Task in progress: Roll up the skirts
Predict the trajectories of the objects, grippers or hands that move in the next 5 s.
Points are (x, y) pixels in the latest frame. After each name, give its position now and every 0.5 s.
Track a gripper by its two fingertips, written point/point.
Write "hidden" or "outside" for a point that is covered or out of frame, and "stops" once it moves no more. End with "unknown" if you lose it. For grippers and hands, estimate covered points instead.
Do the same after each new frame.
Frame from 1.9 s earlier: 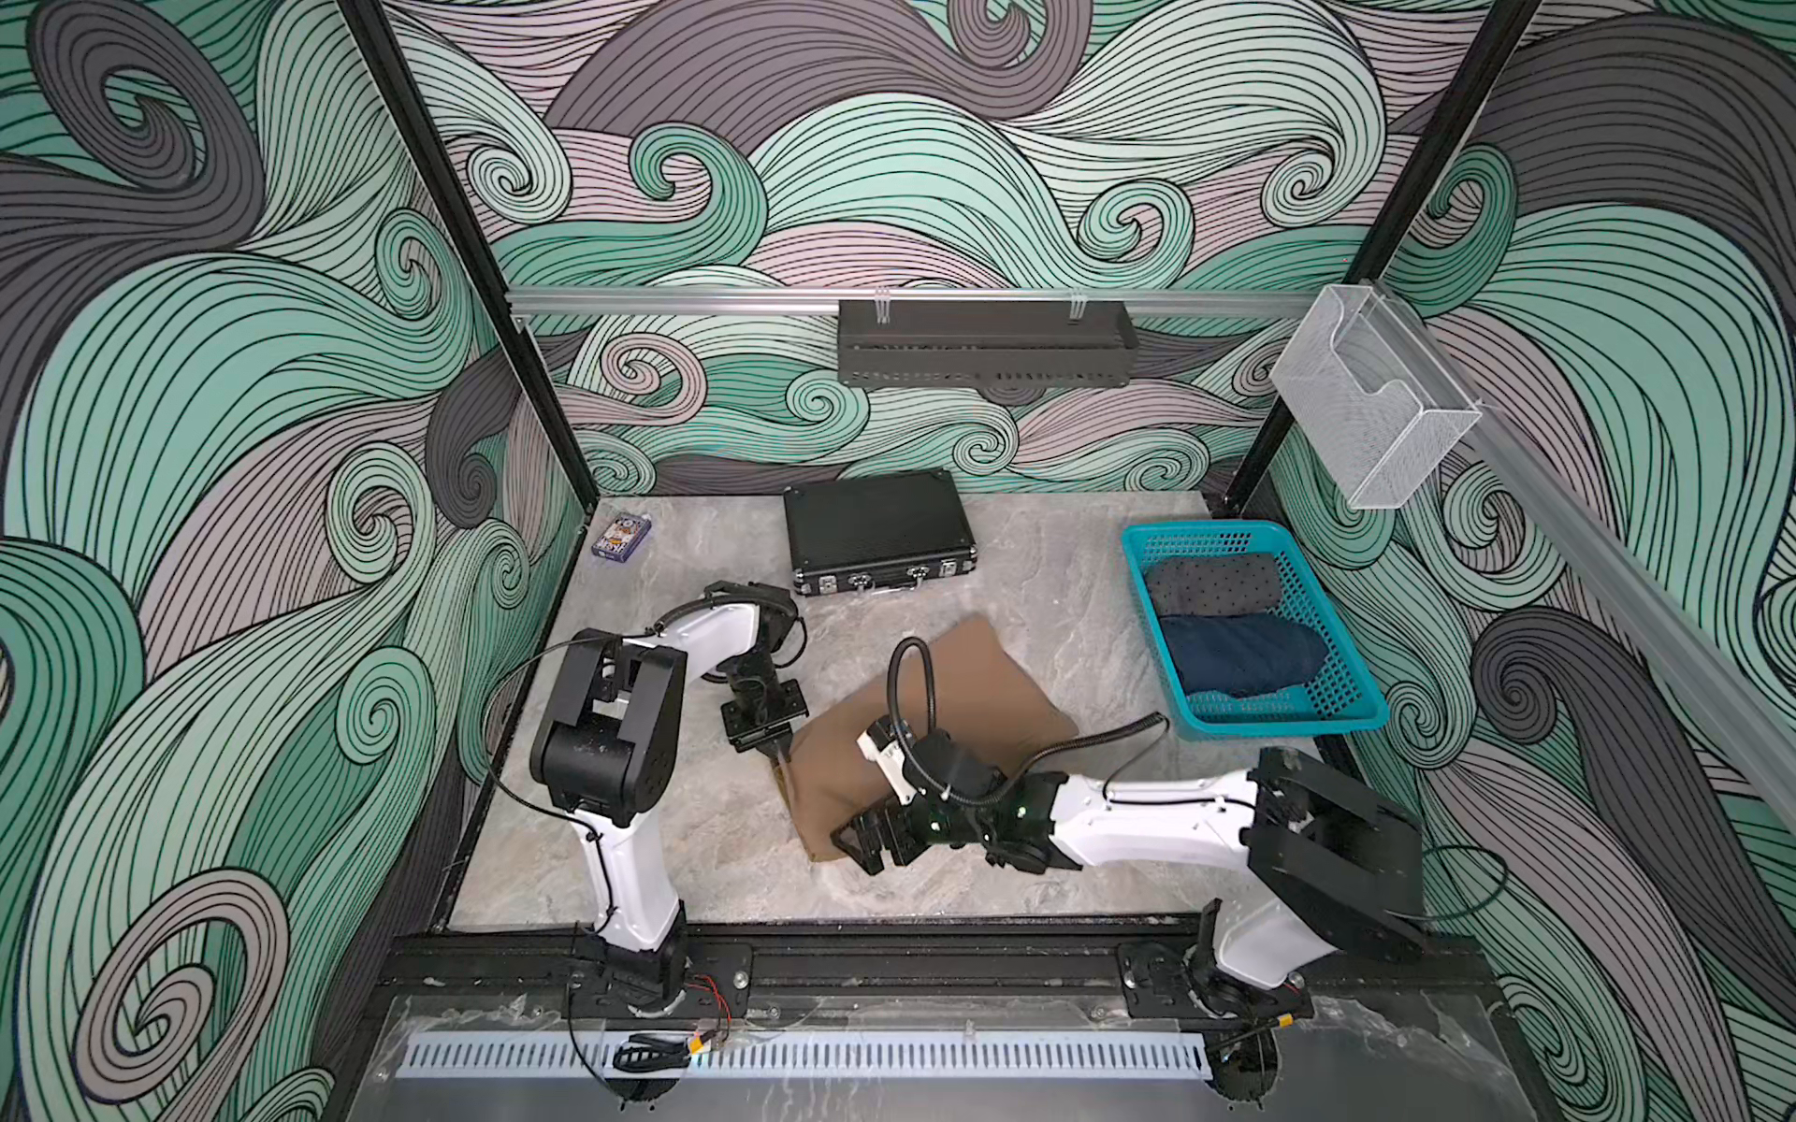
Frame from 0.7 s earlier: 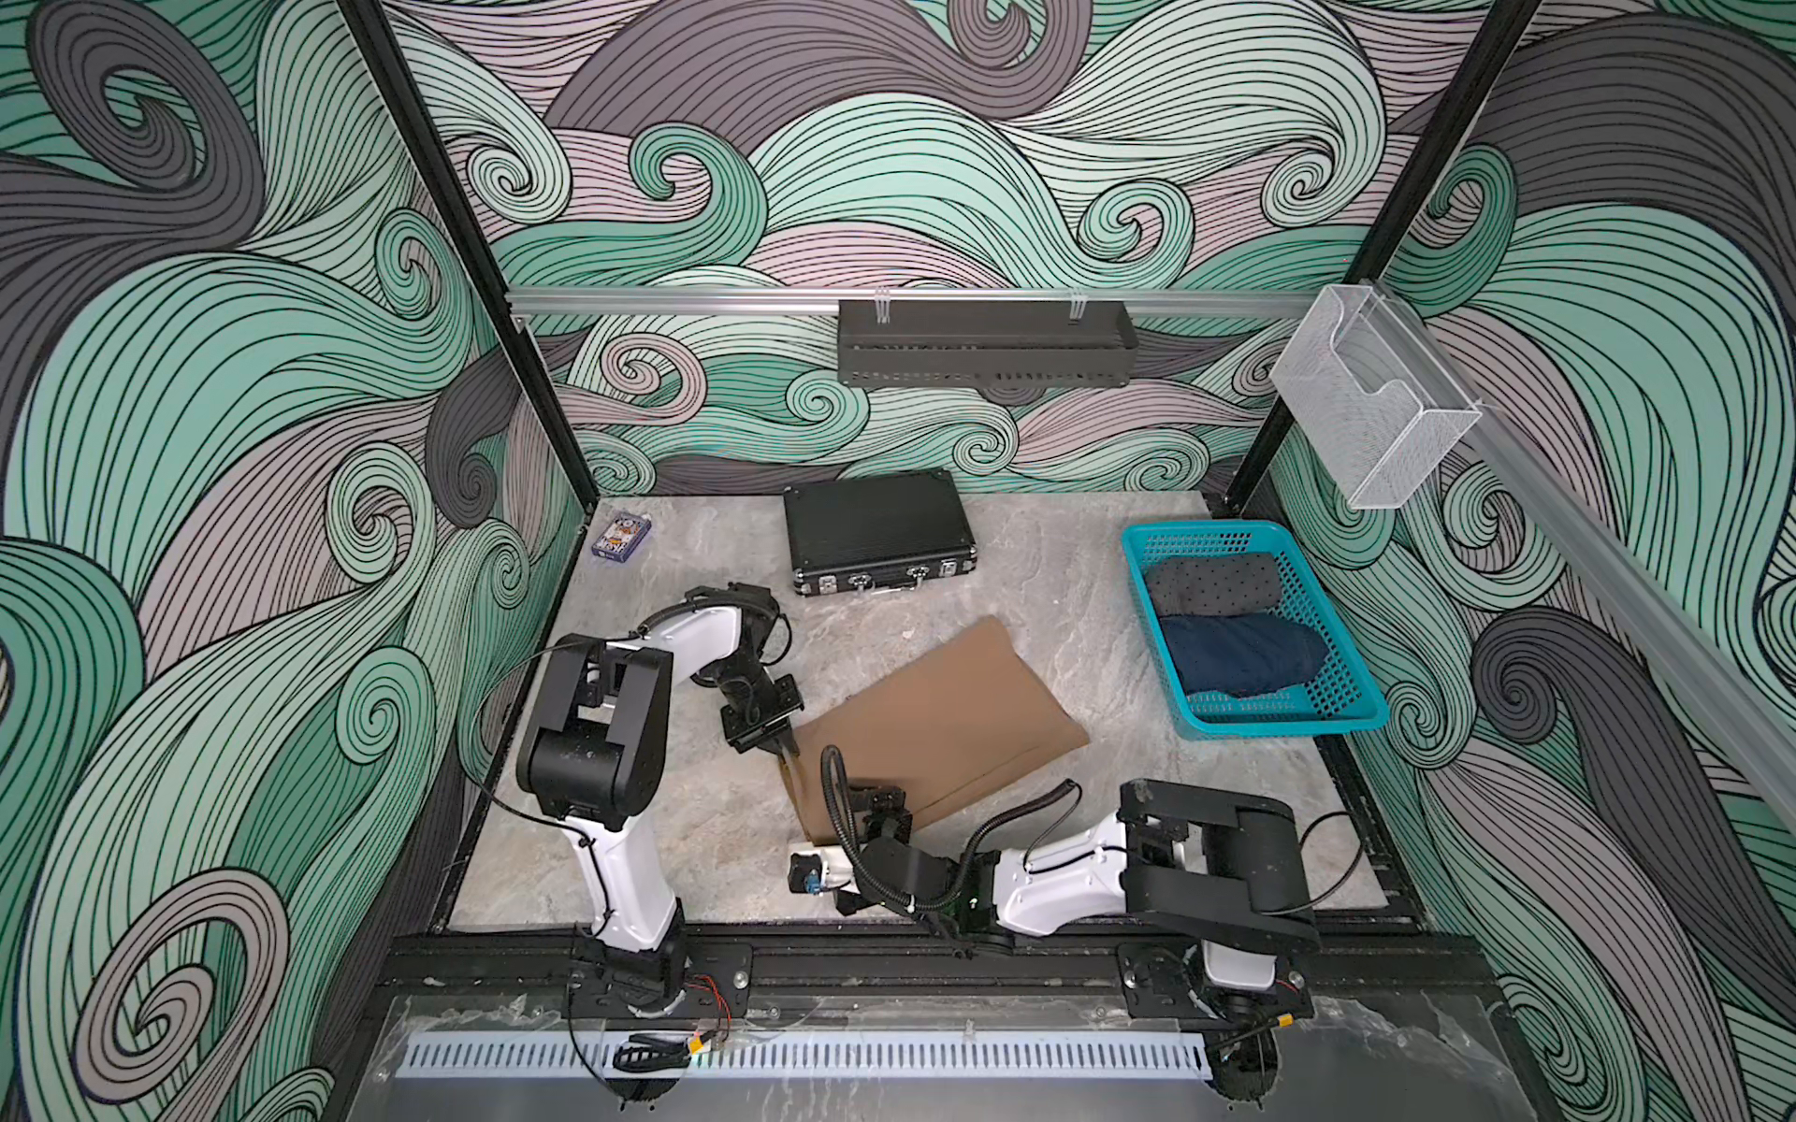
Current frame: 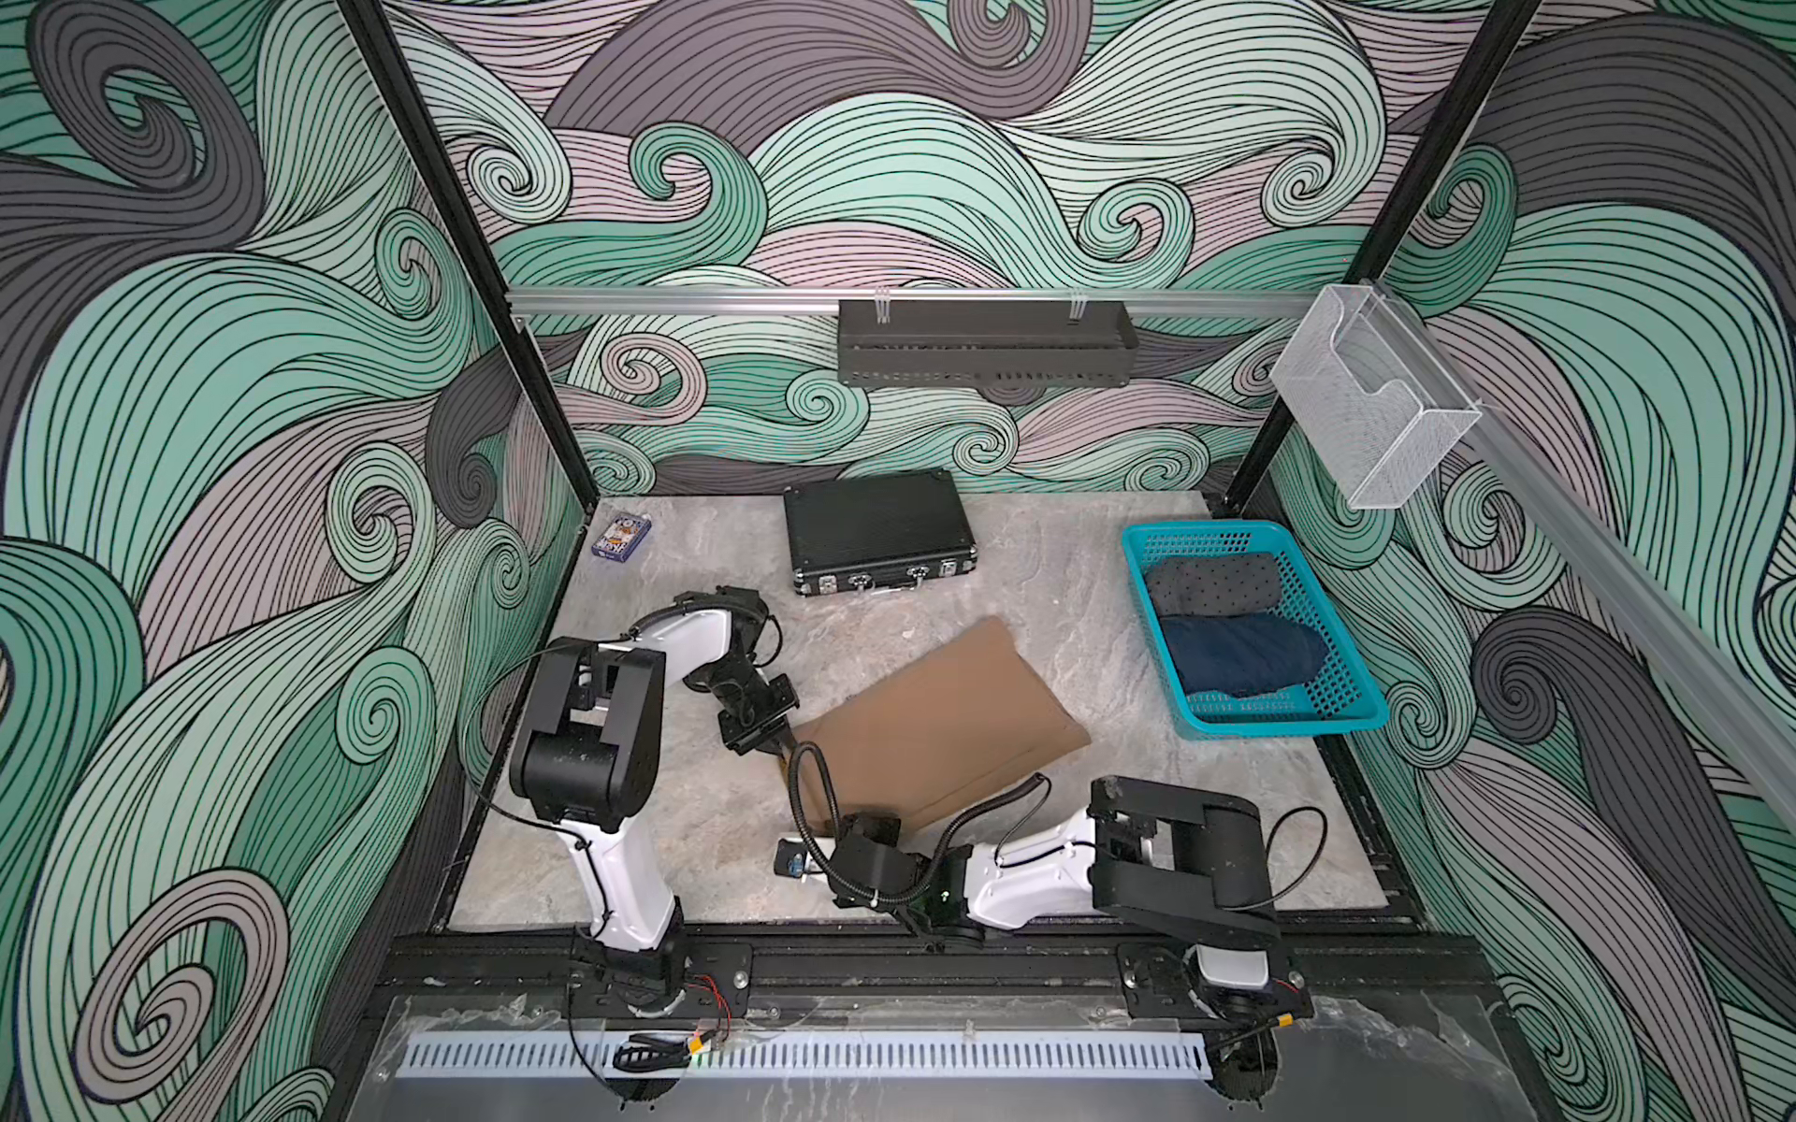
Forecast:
brown skirt: (937, 732) (965, 710) (971, 712) (948, 724) (924, 736) (935, 742) (964, 745) (974, 746) (983, 746) (941, 746) (909, 755)
left gripper: (775, 752)/(783, 746) (763, 718)/(808, 684) (791, 763)/(842, 721) (777, 763)/(813, 736) (763, 763)/(783, 751) (788, 751)/(802, 747) (791, 737)/(832, 720) (793, 757)/(845, 722) (814, 770)/(838, 749) (775, 766)/(786, 755) (729, 778)/(758, 767)
right gripper: (839, 816)/(856, 830) (873, 802)/(895, 830) (876, 785)/(898, 816) (855, 791)/(876, 816) (833, 797)/(854, 816) (844, 801)/(863, 818) (875, 811)/(894, 827) (889, 812)/(908, 829) (899, 801)/(917, 818) (862, 795)/(877, 810) (854, 816)/(871, 830)

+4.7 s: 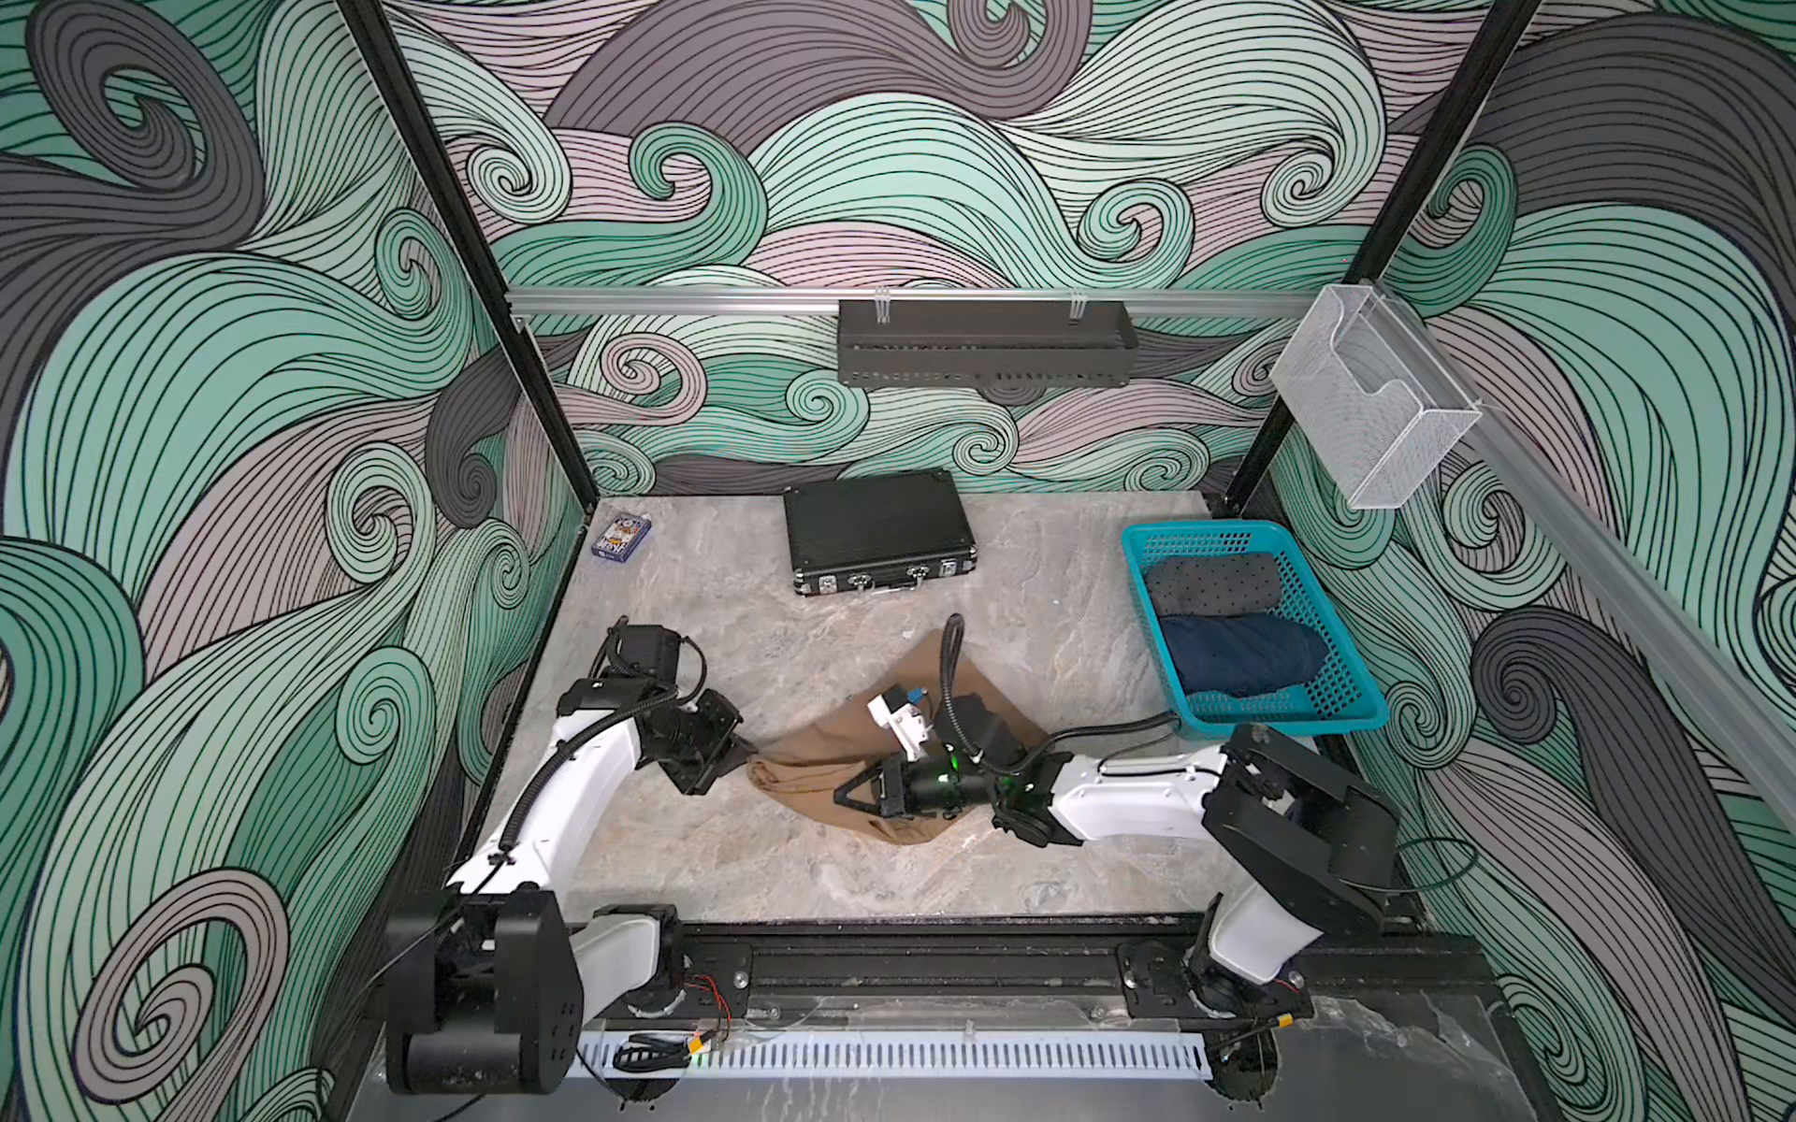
left gripper: (744, 763)/(755, 752) (718, 788)/(760, 777) (741, 735)/(780, 732) (741, 787)/(797, 774) (777, 821)/(823, 811) (798, 809)/(832, 804) (808, 808)/(834, 807) (813, 808)/(837, 808) (815, 807)/(840, 808) (816, 806)/(841, 808) (813, 795)/(842, 792)
right gripper: (834, 794)/(848, 808) (867, 830)/(887, 844) (870, 833)/(890, 844) (873, 833)/(892, 844) (874, 833)/(894, 844) (885, 826)/(903, 841) (909, 815)/(939, 848) (920, 838)/(953, 883) (914, 854)/(939, 890) (909, 847)/(932, 868) (902, 844)/(926, 859)

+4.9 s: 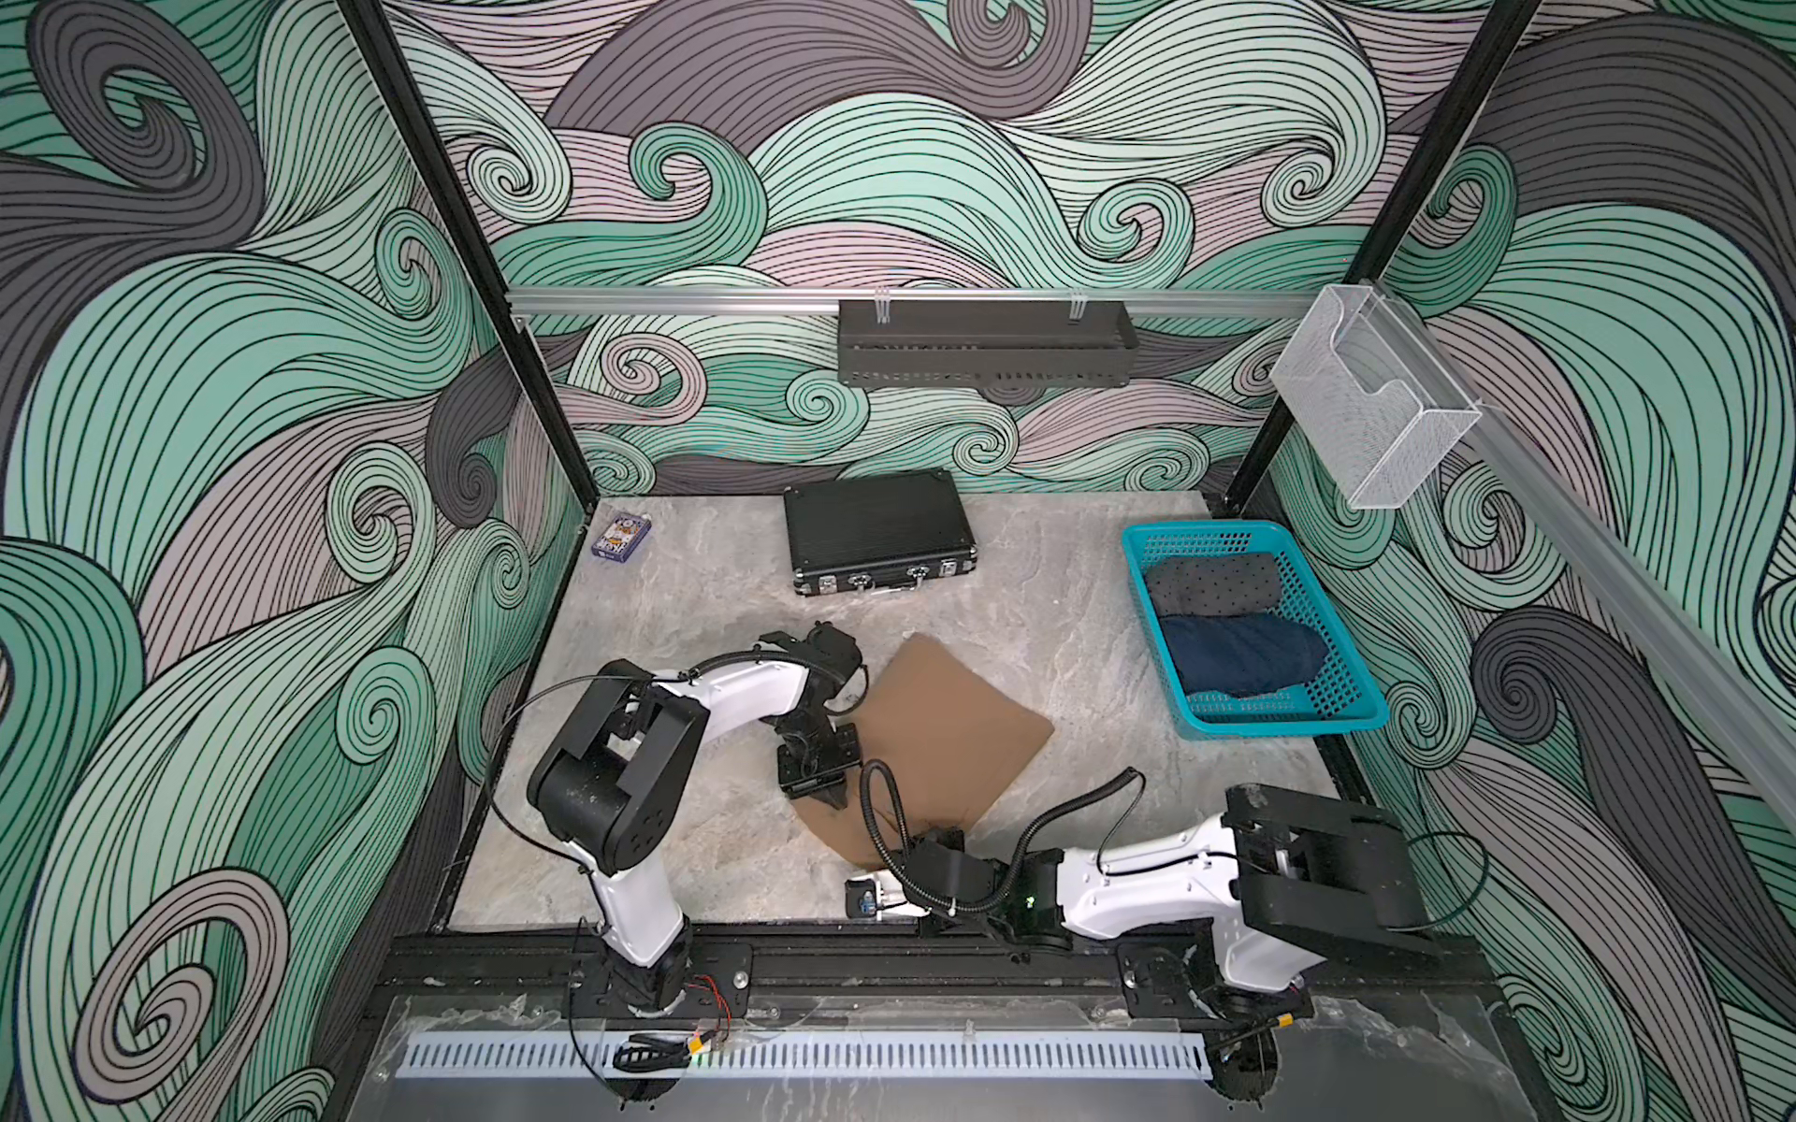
brown skirt: (918, 755) (926, 752) (940, 743) (946, 749) (939, 756) (974, 753) (988, 757) (1002, 760) (1005, 763) (944, 757) (884, 752)
left gripper: (817, 805)/(842, 808) (800, 755)/(842, 729) (800, 774)/(845, 749) (822, 783)/(853, 757) (818, 778)/(839, 764) (855, 748)/(879, 738) (867, 726)/(909, 712) (906, 668)/(954, 668) (954, 707)/(979, 710) (878, 714)/(904, 711) (803, 721)/(828, 712)
right gripper: (904, 844)/(926, 853) (895, 844)/(926, 886) (909, 819)/(940, 853) (906, 819)/(937, 850) (909, 814)/(935, 848) (942, 807)/(970, 837) (968, 819)/(991, 844) (985, 827)/(1005, 847) (985, 827)/(1005, 847) (947, 822)/(965, 836) (909, 816)/(926, 825)

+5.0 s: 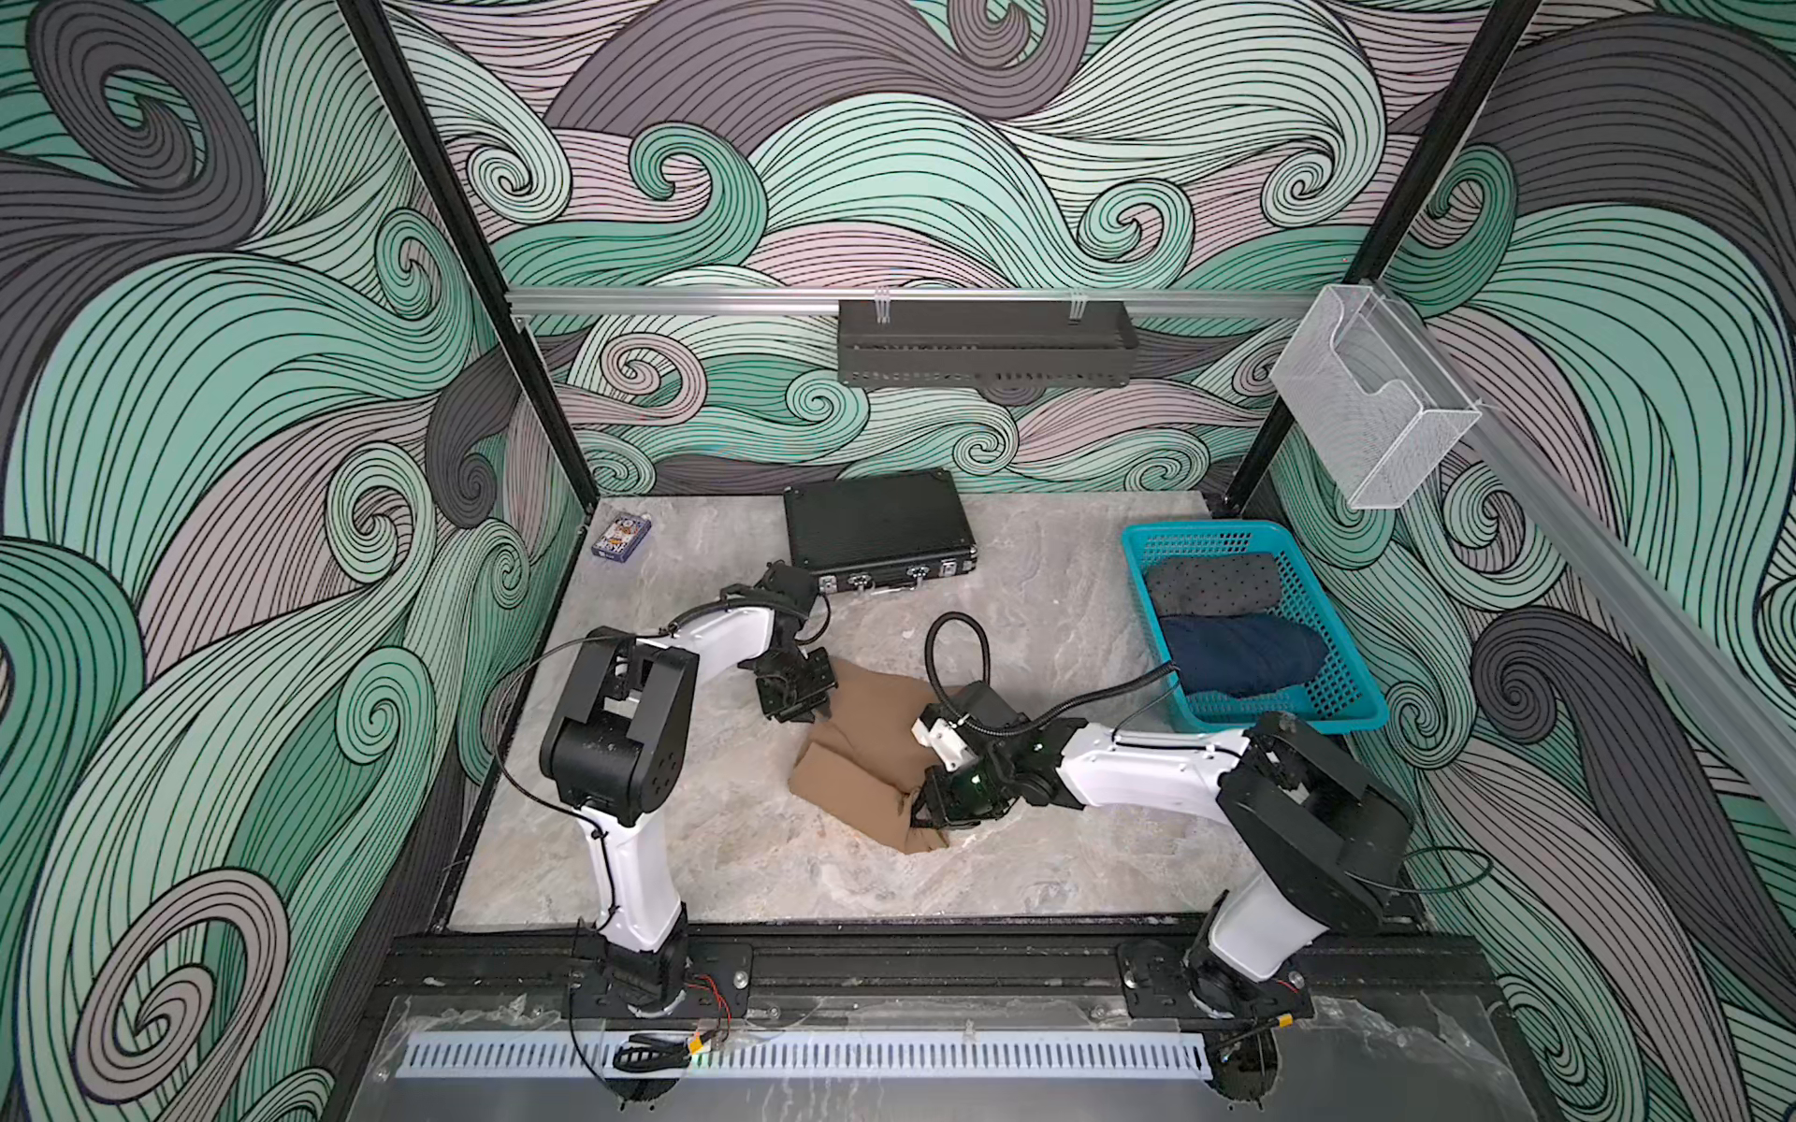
left gripper: (803, 721)/(828, 712) (758, 695)/(794, 678) (794, 792)/(846, 775) (820, 799)/(861, 788) (826, 790)/(862, 783) (830, 783)/(864, 780) (835, 780)/(871, 780) (833, 778)/(868, 772) (823, 775)/(855, 754) (783, 789)/(812, 769) (748, 757)/(793, 730)
right gripper: (909, 816)/(926, 825) (909, 816)/(926, 825) (909, 816)/(926, 825) (907, 816)/(926, 825) (919, 805)/(945, 821) (930, 818)/(976, 858) (918, 859)/(959, 893) (912, 836)/(934, 867) (900, 828)/(925, 862) (910, 818)/(940, 842) (890, 816)/(914, 829)

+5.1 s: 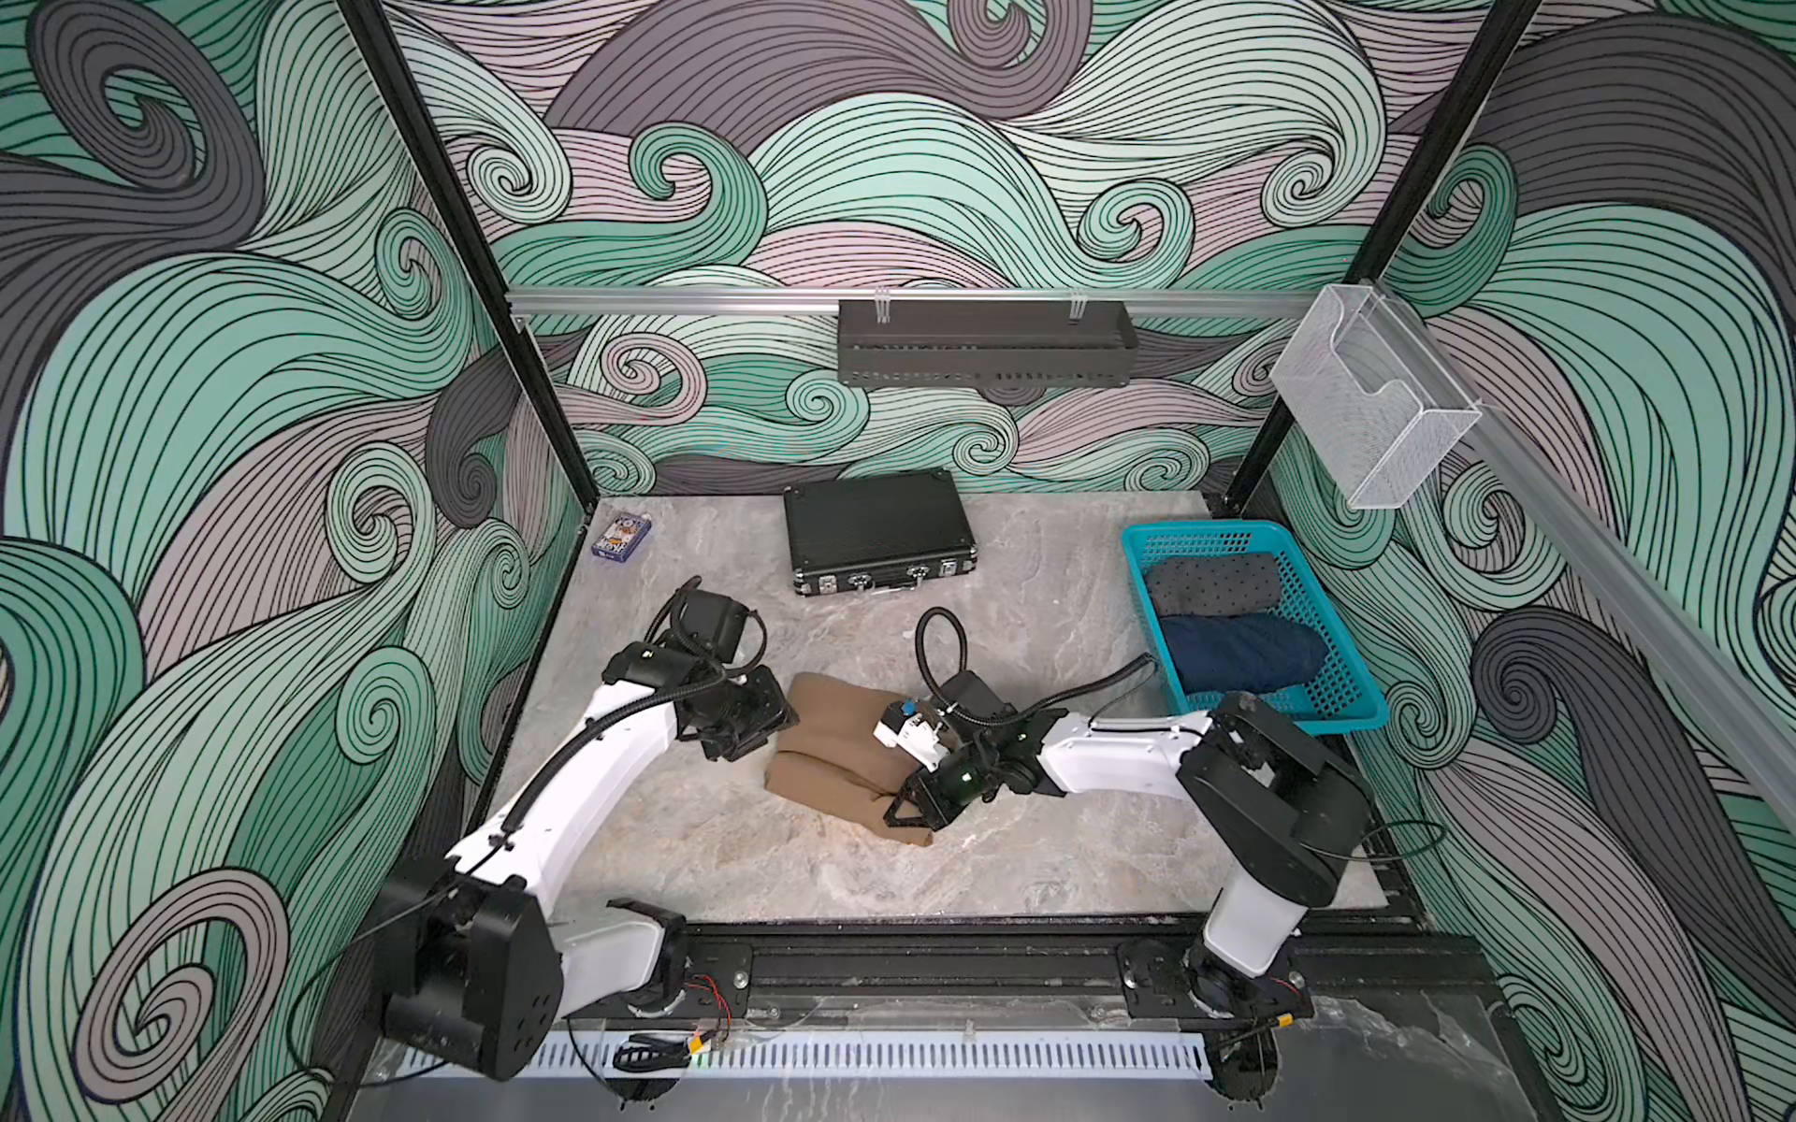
brown skirt: (856, 755) (867, 749) (876, 749) (874, 753) (867, 755) (867, 755) (868, 751) (869, 738) (875, 725) stops
left gripper: (744, 752)/(791, 724) (782, 775)/(830, 745) (815, 770)/(842, 754) (819, 759)/(839, 750) (814, 752)/(834, 746) (814, 752)/(834, 746) (807, 744)/(829, 736) (781, 717)/(811, 698) (776, 713)/(816, 686) (808, 735)/(851, 701) (819, 716)/(856, 682)
right gripper: (887, 816)/(909, 827) (873, 799)/(892, 808) (868, 788)/(885, 796) (876, 802)/(902, 823) (883, 828)/(922, 864) (887, 818)/(913, 829) (885, 811)/(910, 816) (898, 791)/(921, 806) (905, 769)/(926, 790) (901, 755)/(919, 770) (901, 753)/(917, 767)

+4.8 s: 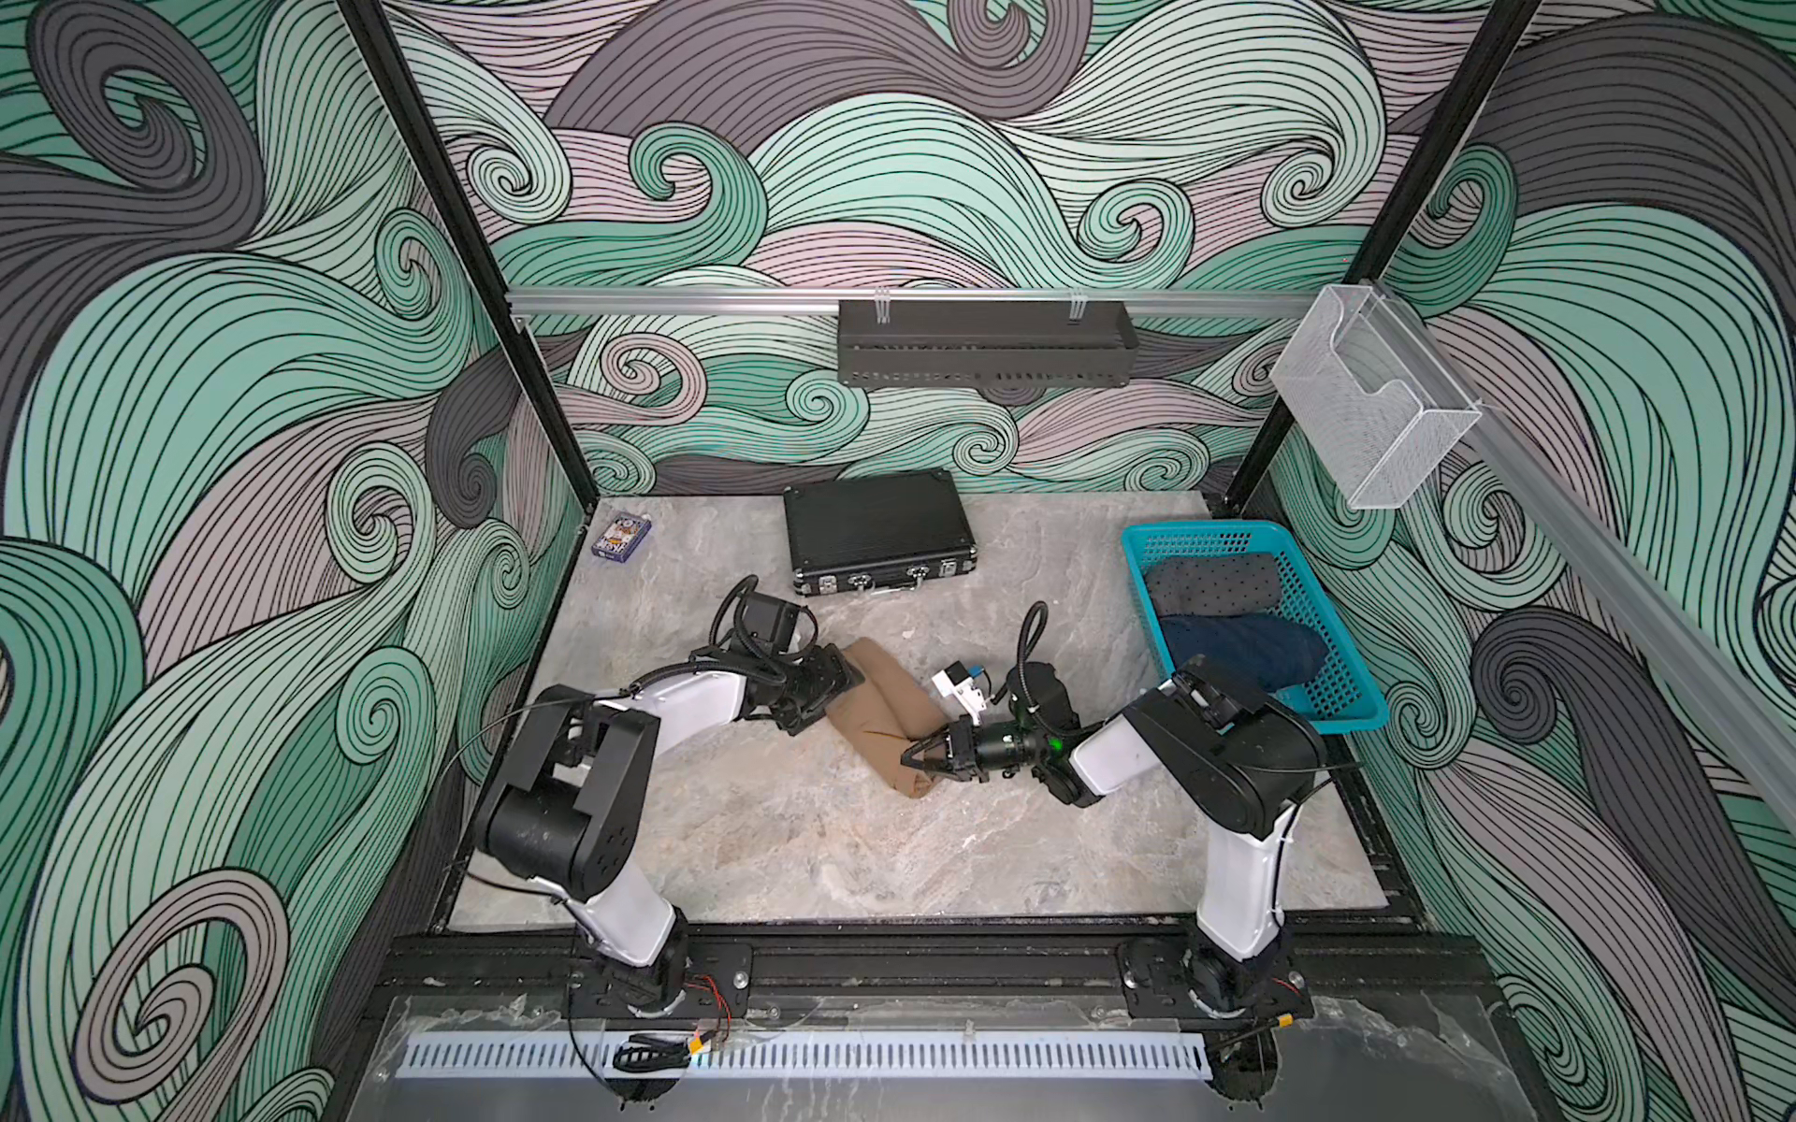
brown skirt: (884, 715) (882, 717) (870, 732) (858, 755) (851, 769) (852, 769) (853, 757) (853, 752) (855, 752) (865, 755) (870, 757)
left gripper: (819, 718)/(859, 679) (818, 713)/(850, 689) (808, 712)/(836, 698) (819, 712)/(847, 709) (827, 712)/(854, 715) (833, 712)/(857, 715) (846, 691)/(876, 696) (812, 718)/(853, 710) (818, 785)/(856, 769) (830, 801)/(864, 788) (834, 802)/(867, 791)
right gripper: (901, 755)/(918, 769) (901, 751)/(916, 765) (892, 755)/(909, 769) (889, 786)/(916, 800) (882, 803)/(915, 817) (871, 797)/(900, 811) (864, 798)/(889, 812) (864, 799)/(887, 813) (862, 802)/(887, 816) (873, 769)/(902, 784) (864, 741)/(888, 758)

